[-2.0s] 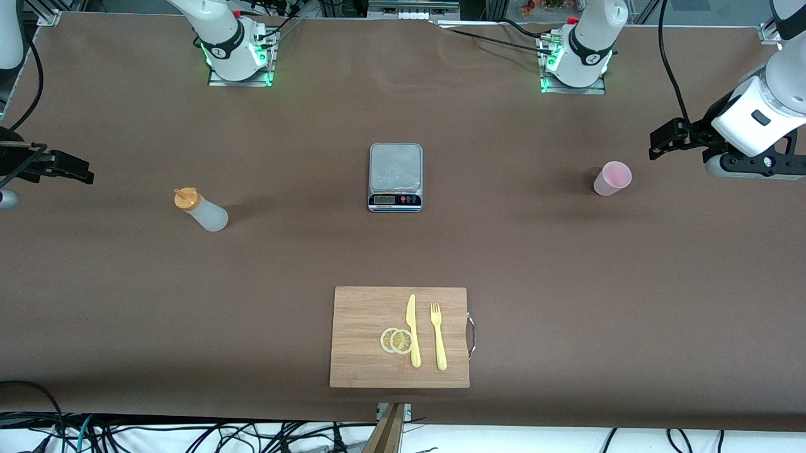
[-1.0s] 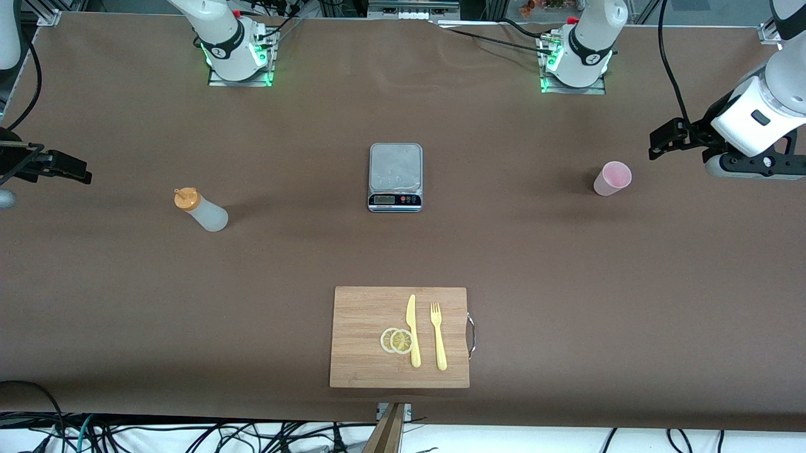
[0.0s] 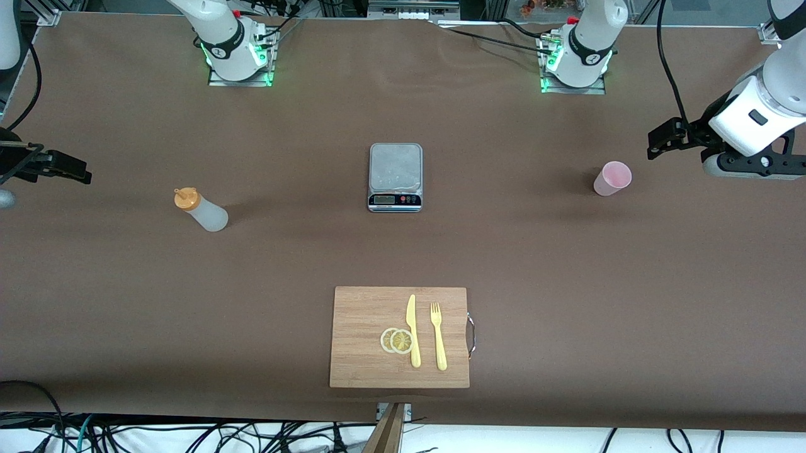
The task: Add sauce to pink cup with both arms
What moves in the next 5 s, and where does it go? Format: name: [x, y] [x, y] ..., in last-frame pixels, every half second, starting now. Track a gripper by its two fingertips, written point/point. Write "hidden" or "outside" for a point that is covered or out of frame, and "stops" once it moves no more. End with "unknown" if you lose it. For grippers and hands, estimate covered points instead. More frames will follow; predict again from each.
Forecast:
pink cup: [612, 179] [612, 179] [612, 179] [612, 179] [612, 179] [612, 179] [612, 179] [612, 179] [616, 178] [620, 178] [545, 181]
robot's left gripper: [651, 154]/[700, 156] [651, 154]/[700, 156] [651, 154]/[700, 157] [657, 155]/[704, 157] [659, 146]/[700, 158] [626, 164]/[660, 175] [615, 167]/[646, 177] [615, 174]/[636, 181] [625, 179]/[626, 179] [639, 181]/[641, 181] [573, 185]/[574, 185]

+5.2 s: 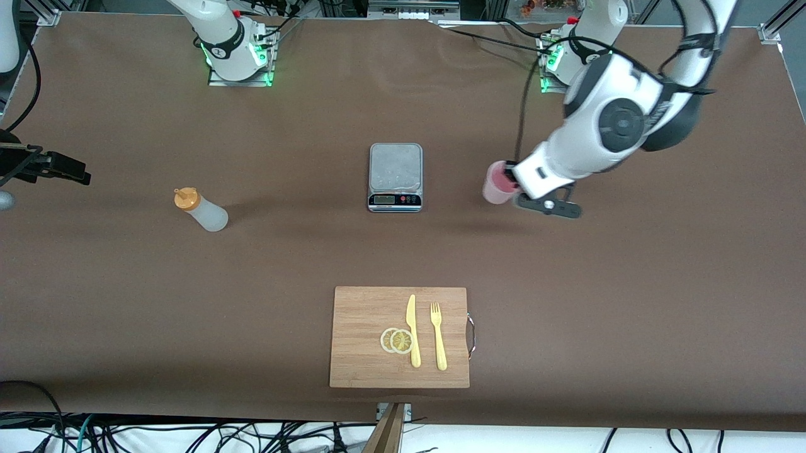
pink cup: [500, 182] [424, 172] hidden hidden hidden [397, 159] stops
robot's left gripper: [516, 183]/[518, 183] [430, 168]/[431, 168] [410, 157]/[412, 157] [403, 158]/[415, 158] [406, 145]/[443, 144] [506, 163]/[550, 159] [610, 161]/[657, 165] [646, 162]/[694, 166] [635, 154]/[683, 156] stops
robot's right gripper: [36, 178]/[85, 180] [40, 180]/[89, 182] [47, 184]/[95, 186] [54, 187]/[101, 190] [58, 197]/[102, 187] [90, 218]/[113, 188] [129, 230]/[134, 195] [163, 217]/[159, 182] [183, 217]/[181, 184] [195, 221]/[194, 189] [217, 219]/[214, 188]

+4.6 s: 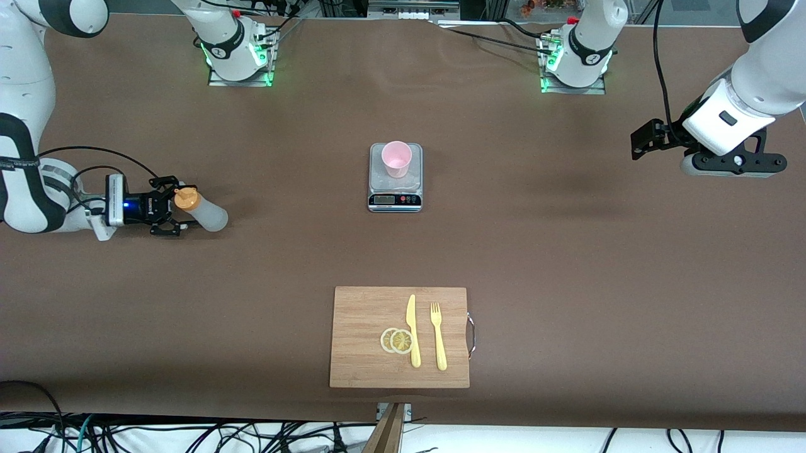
sauce bottle with orange cap: [203, 210] [203, 210] [205, 216] [208, 223] [233, 235] [259, 237] [289, 230] [316, 216] [333, 207] [340, 200] [346, 192]
robot's right gripper: [198, 221]/[197, 188] [219, 218]/[216, 188] [222, 211]/[221, 198] [222, 221]/[221, 210] [253, 244]/[252, 232] [278, 253]/[277, 241] [296, 240]/[294, 228] [317, 226]/[315, 214] [331, 218]/[328, 207] [338, 212]/[335, 201] [346, 202]/[343, 190]

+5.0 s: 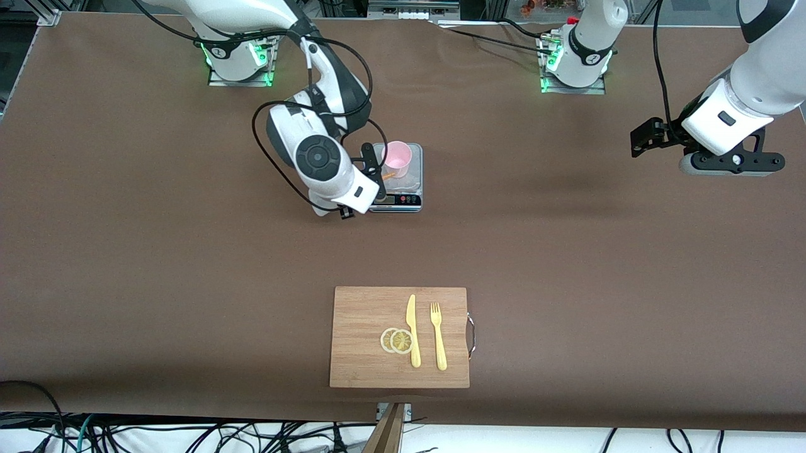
sauce bottle with orange cap: [346, 193] [345, 185] [345, 179] [349, 176] [349, 173] stops
robot's right gripper: [345, 203]/[342, 191] [342, 198]/[339, 187] [339, 192]/[336, 181] [343, 187]/[339, 176] stops

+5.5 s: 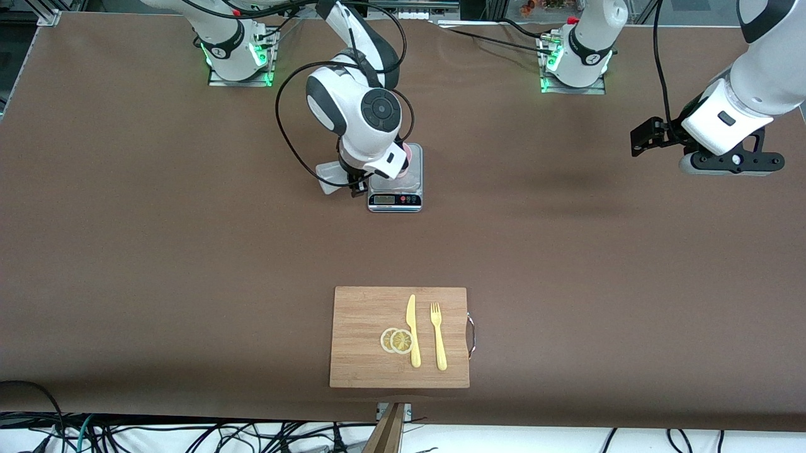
sauce bottle with orange cap: [354, 170] [351, 174] [349, 182] [337, 198] [299, 208] [259, 219] [219, 229] [209, 226] [207, 223] stops
robot's right gripper: [348, 183]/[344, 172] [347, 186]/[343, 175] [346, 195]/[342, 184] [341, 206]/[336, 195] [306, 231]/[302, 219] [269, 242]/[267, 230] [236, 237]/[235, 225] [240, 233]/[239, 221] [225, 225]/[225, 214] stops

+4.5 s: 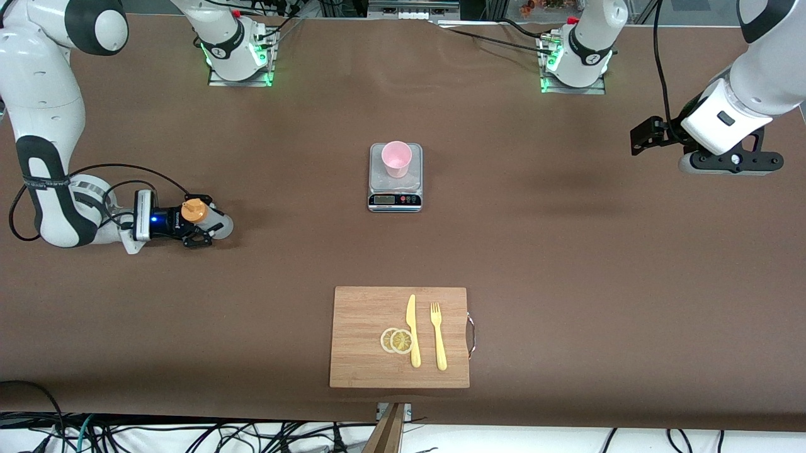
robot's right gripper: [227, 224]/[227, 213] [227, 225]/[227, 213] [220, 237]/[221, 205] [200, 241]/[203, 208] [155, 253]/[161, 219] [100, 268]/[109, 230] [108, 277]/[118, 239] [116, 269]/[142, 235] [99, 234]/[139, 206] [62, 221]/[108, 195] [31, 205]/[83, 183]

